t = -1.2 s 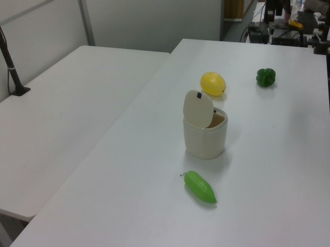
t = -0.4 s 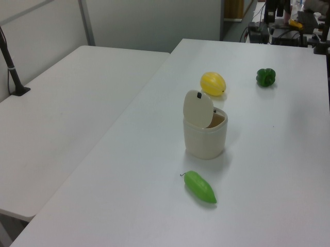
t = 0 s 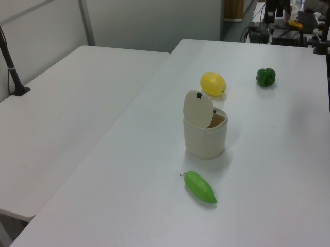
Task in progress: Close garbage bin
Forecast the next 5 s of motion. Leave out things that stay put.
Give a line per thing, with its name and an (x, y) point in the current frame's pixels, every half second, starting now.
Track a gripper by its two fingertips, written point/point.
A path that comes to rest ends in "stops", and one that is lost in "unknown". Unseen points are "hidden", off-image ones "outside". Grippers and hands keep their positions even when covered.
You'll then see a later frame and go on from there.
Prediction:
black robot gripper: (270, 22)/(270, 21) (268, 26)/(268, 24) (252, 31)/(253, 29) (232, 35)/(233, 34) (205, 50)/(207, 49) (184, 80)/(186, 79) (195, 95)/(197, 93) (205, 103)/(207, 102) (214, 109)/(215, 108) (215, 108)/(216, 106) (223, 79)/(225, 78)

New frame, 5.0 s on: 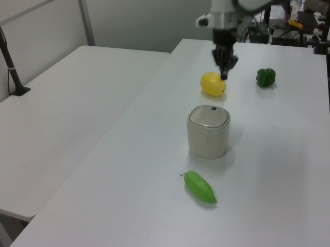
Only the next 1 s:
black robot gripper: (223, 79)/(225, 78) (246, 55)/(247, 53) (260, 32)/(261, 31)

